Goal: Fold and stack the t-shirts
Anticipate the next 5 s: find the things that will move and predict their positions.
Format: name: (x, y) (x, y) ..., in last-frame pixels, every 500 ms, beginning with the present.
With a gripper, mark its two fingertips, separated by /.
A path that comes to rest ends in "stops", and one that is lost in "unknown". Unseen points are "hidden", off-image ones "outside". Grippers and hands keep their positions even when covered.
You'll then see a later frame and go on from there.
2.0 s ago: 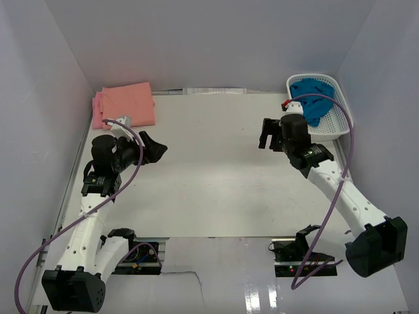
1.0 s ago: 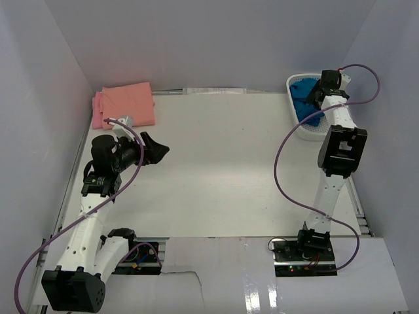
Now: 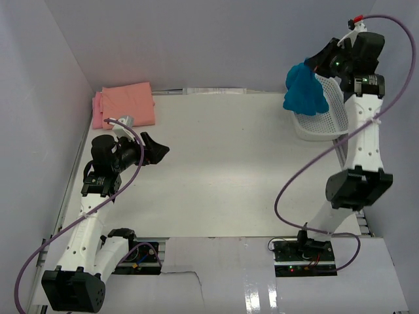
teal t-shirt: (305, 92) (254, 184) (247, 201) (247, 201) (245, 199) (235, 196) (228, 192) (235, 186) (245, 187) (250, 192) (250, 192)
robot's left gripper: (152, 148)/(168, 148) (153, 148)/(169, 148) (153, 149)/(169, 148) (155, 151)/(171, 150) (155, 151)/(171, 150) (148, 152)/(165, 149) (142, 152)/(160, 147) (149, 152)/(166, 149) stops
robot's right gripper: (305, 63)/(305, 63) (270, 138)/(270, 138) (246, 172)/(263, 170) (248, 210)/(263, 205) (258, 214)/(259, 213) (199, 169)/(199, 169) (253, 169)/(253, 169) (266, 141)/(266, 141) (284, 193)/(301, 193) (257, 175)/(268, 173) (252, 173)/(260, 171)

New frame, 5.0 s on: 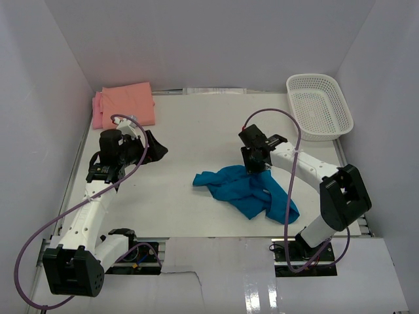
teal t-shirt: (250, 192) (250, 191) (237, 172) (188, 158) (220, 149) (256, 139) (267, 137) (225, 159) (201, 183) stops
robot's left gripper: (150, 152)/(167, 149) (150, 152)/(167, 149) (150, 152)/(167, 149) (146, 153)/(164, 149) (145, 151)/(163, 148) (154, 152)/(171, 149) (169, 149)/(185, 149) (162, 148)/(180, 147) (150, 143)/(169, 141) (150, 145)/(170, 143) (150, 146)/(170, 144)
robot's right gripper: (251, 172)/(260, 170) (258, 170)/(262, 169) (228, 133)/(228, 133) (200, 139)/(200, 139) (217, 148)/(217, 148) (255, 77)/(255, 77) (270, 70)/(270, 70) (246, 58)/(246, 58) (228, 155)/(228, 155) (190, 168)/(197, 164) (217, 190)/(227, 183)

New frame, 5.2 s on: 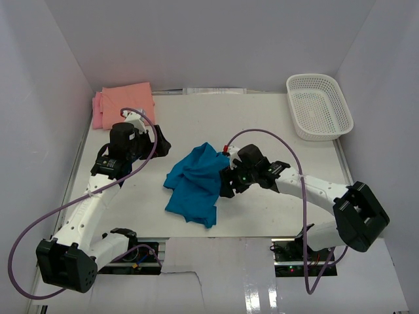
robot's right gripper: (220, 194)/(230, 187) (211, 191)/(218, 186) (205, 186)/(211, 182) (201, 188)/(201, 188) (197, 195)/(204, 188) (207, 200)/(212, 193) (209, 201)/(214, 194) (206, 203)/(211, 196) (201, 206)/(206, 198) (198, 196)/(198, 196) (202, 157)/(202, 157)

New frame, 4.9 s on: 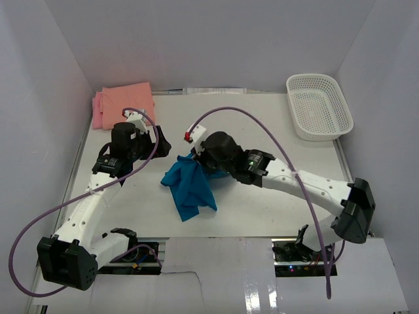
teal t-shirt: (194, 183) (195, 185) (196, 185) (197, 185) (197, 185) (198, 185) (201, 181) stops
robot's right gripper: (197, 161)/(197, 161) (204, 187)/(204, 187) (203, 195)/(205, 193) (204, 197)/(205, 195) (203, 200)/(206, 195) (206, 198)/(206, 198) (206, 156)/(206, 156) (205, 168)/(210, 162) (211, 183)/(218, 178) (206, 179)/(214, 174) (201, 172)/(210, 167)

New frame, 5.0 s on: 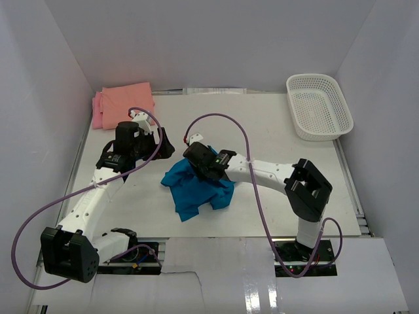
teal t-shirt: (200, 181) (200, 181) (206, 175) (213, 168) (217, 166) stops
robot's left gripper: (155, 150)/(174, 149) (155, 150)/(174, 149) (156, 150)/(175, 149) (173, 136)/(191, 137) (205, 134)/(221, 142) (210, 154)/(226, 166) (203, 158)/(212, 163) (207, 161)/(216, 165) (208, 158)/(216, 161) (209, 157)/(212, 159) (211, 145)/(211, 145)
robot's right gripper: (202, 172)/(210, 168) (207, 169)/(207, 169) (208, 153)/(208, 153) (257, 87)/(257, 87) (265, 91)/(265, 91) (265, 91)/(265, 91) (262, 95)/(262, 95) stops

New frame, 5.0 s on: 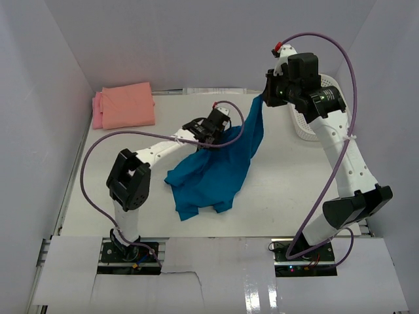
teal t-shirt: (217, 165) (209, 151) (215, 156) (225, 168) (228, 183) (233, 181) stops
robot's left gripper: (211, 145)/(211, 145) (173, 119)/(173, 119) (179, 117)/(179, 117) (182, 123)/(182, 123) (206, 163)/(206, 163) (213, 144)/(229, 145) (178, 143)/(197, 145) (183, 162)/(188, 163) (185, 170)/(195, 173) (188, 179)/(198, 182) (194, 171)/(194, 171)
robot's right gripper: (263, 96)/(263, 96) (260, 90)/(260, 90) (274, 99)/(274, 99) (289, 107)/(289, 107) (279, 127)/(279, 127) (283, 120)/(283, 120) (279, 124)/(279, 124) (278, 126)/(278, 126) stops

